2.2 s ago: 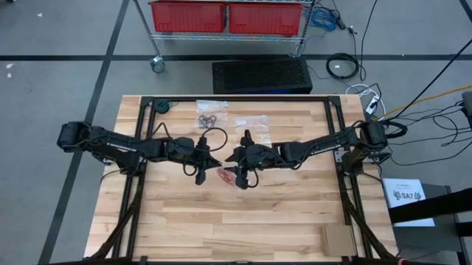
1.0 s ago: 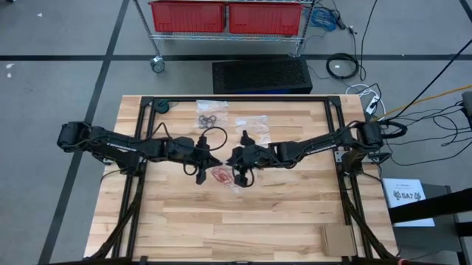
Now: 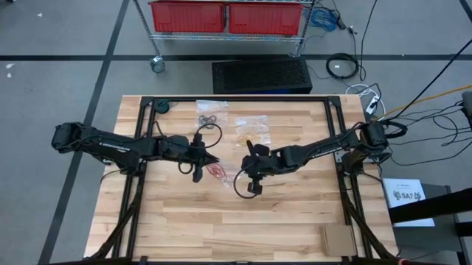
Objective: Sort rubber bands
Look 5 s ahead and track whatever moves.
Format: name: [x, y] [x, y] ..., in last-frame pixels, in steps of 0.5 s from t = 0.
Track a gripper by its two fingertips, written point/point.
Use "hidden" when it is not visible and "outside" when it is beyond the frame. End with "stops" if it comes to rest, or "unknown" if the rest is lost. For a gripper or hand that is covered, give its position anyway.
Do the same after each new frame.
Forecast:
clear bag of red rubber bands: [224, 172] [225, 173] [229, 177] [229, 180] [231, 180] [232, 180] [232, 180] [232, 180] [231, 180] [233, 177] [234, 175]
clear bag of yellow rubber bands: [253, 130] [253, 130] [253, 130] [253, 130] [253, 130] [253, 131] [264, 144] [275, 166] [276, 180] stops
robot's left gripper: [219, 160]/[219, 160] [219, 160]/[219, 160] [217, 163]/[217, 164] [222, 164]/[222, 166] [216, 153]/[217, 159] [214, 144]/[214, 145] [212, 145]/[212, 145] [210, 146]/[210, 146] [210, 140]/[210, 140] [207, 140]/[207, 140] [206, 139]/[206, 139]
robot's right gripper: [246, 172]/[246, 172] [248, 172]/[248, 171] [251, 175]/[252, 168] [255, 176]/[256, 169] [258, 163]/[259, 159] [257, 132]/[257, 132] [267, 142]/[267, 142] [294, 173]/[294, 173] [260, 168]/[260, 168] [248, 172]/[248, 172] [251, 162]/[251, 162]

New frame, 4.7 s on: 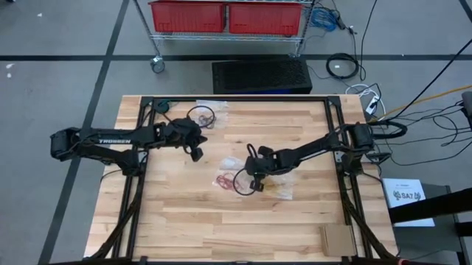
clear bag of yellow rubber bands: [275, 183] [276, 177] [277, 171] [277, 165] stops
clear bag of black rubber bands: [212, 115] [212, 115] [212, 115] [212, 115] [210, 117] [208, 132] [205, 151] [201, 163] [199, 167] stops
robot's left gripper: [206, 140]/[206, 140] [206, 139]/[206, 139] [202, 138]/[202, 138] [206, 126]/[206, 127] [207, 126]/[207, 126] [202, 143]/[202, 143] [196, 164]/[196, 164] [194, 176]/[194, 176] [195, 181]/[195, 181] [195, 181]/[195, 181] [195, 174]/[195, 174]
robot's right gripper: [253, 170]/[253, 170] [251, 160]/[251, 160] [275, 175]/[275, 175] [282, 162]/[282, 162] [274, 157]/[274, 157] [279, 159]/[279, 159] [280, 163]/[280, 163] [258, 168]/[258, 168] [249, 167]/[249, 167] [249, 160]/[249, 160] [246, 155]/[246, 155]

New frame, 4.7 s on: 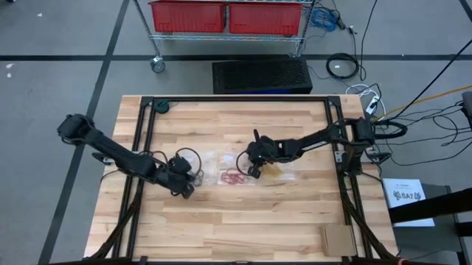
robot's left gripper: [194, 179]/[194, 179] [197, 168]/[197, 168] [196, 148]/[196, 148] [196, 138]/[196, 138] [189, 133]/[189, 133] [182, 138]/[182, 138] [186, 142]/[186, 142] stops
robot's right gripper: [249, 158]/[249, 158] [244, 151]/[244, 151] [262, 150]/[262, 150] [289, 143]/[289, 143] [300, 140]/[300, 140] [299, 144]/[299, 144] stops

